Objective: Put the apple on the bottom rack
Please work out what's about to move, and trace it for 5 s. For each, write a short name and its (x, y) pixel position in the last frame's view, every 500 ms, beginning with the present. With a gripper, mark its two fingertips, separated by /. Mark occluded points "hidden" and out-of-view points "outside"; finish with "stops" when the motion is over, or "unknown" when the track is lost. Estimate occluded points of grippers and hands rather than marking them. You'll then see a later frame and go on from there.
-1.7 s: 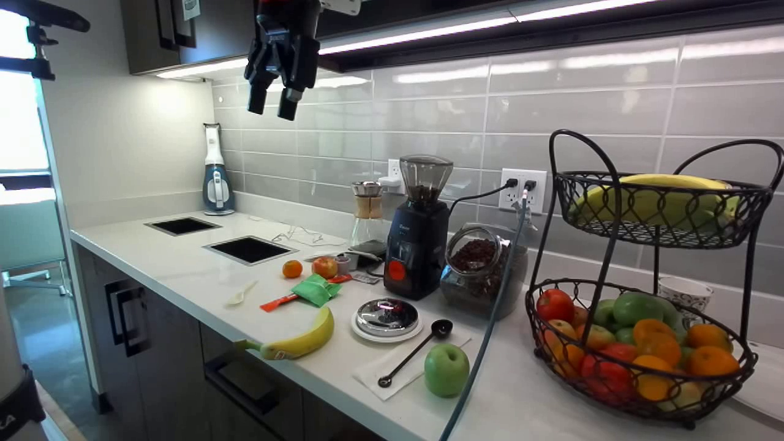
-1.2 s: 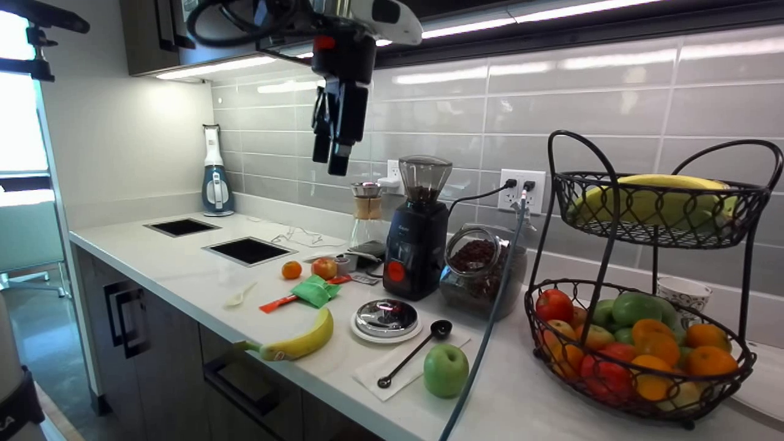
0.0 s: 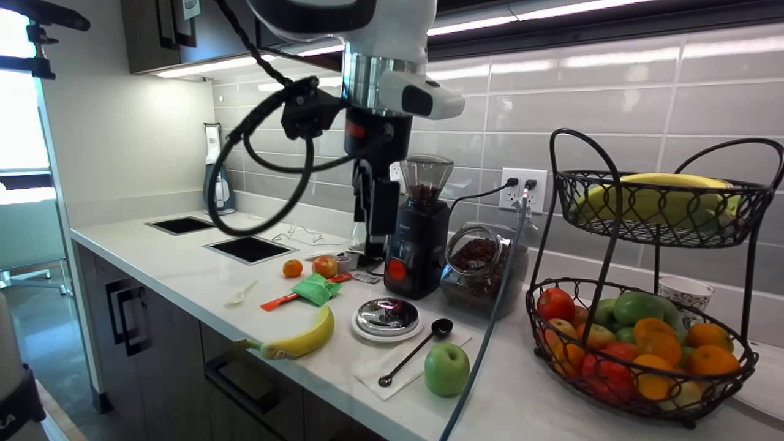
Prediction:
green apple: (446, 370) (446, 370) (446, 370) (446, 370) (446, 370) (445, 368) (445, 367) (445, 366) (447, 363) (457, 348) (441, 333)
gripper: (373, 257)/(361, 225) (389, 304)/(366, 270) (392, 348)/(368, 312) (405, 343)/(381, 308) (422, 342)/(399, 308) (437, 355)/(413, 322) (451, 369)/(427, 337) (457, 374)/(434, 342) (461, 379)/(442, 351) (472, 366)/(453, 337) (449, 354)/(433, 321)

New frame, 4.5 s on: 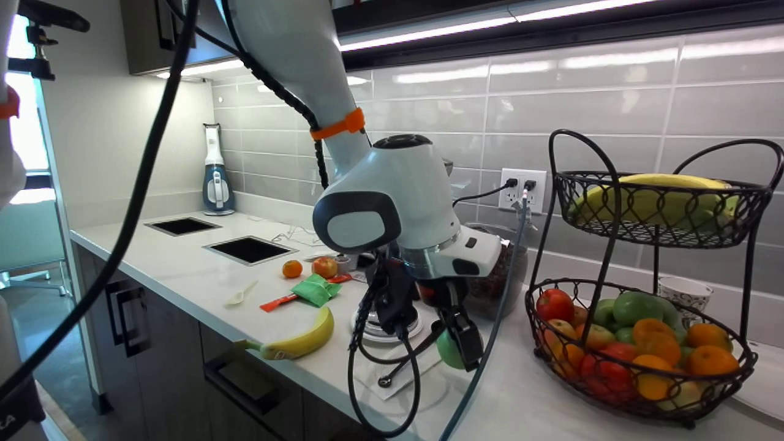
green apple: (458, 347) (442, 334) (456, 335) (478, 315) (494, 295) (510, 276) (526, 267) (541, 274) (557, 290) (563, 318) (562, 320)
gripper: (471, 365)/(452, 336) (449, 355)/(433, 321) (462, 366)/(441, 329) (501, 334)/(474, 304) (517, 301)/(489, 279) (532, 284)/(505, 265) (547, 272)/(520, 255) (560, 290)/(534, 271) (577, 303)/(550, 282) (584, 304)/(552, 278) (591, 292)/(558, 266)

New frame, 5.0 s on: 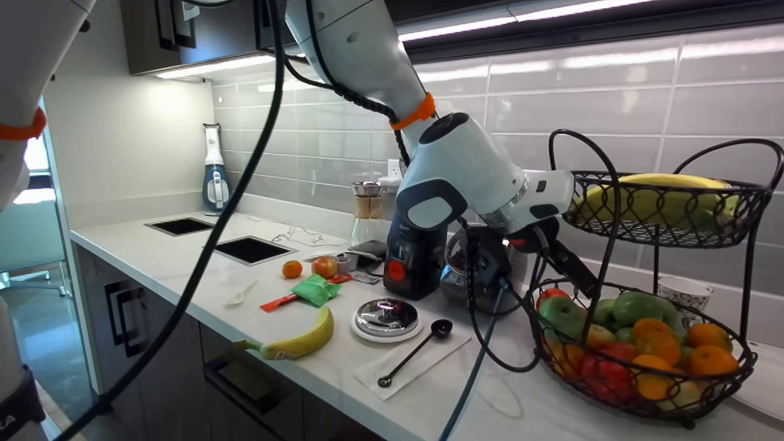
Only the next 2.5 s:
gripper: (591, 292)/(558, 266) (591, 288)/(557, 263) (586, 297)/(551, 270) (569, 301)/(537, 272) (577, 305)/(544, 275) (564, 306)/(531, 276)

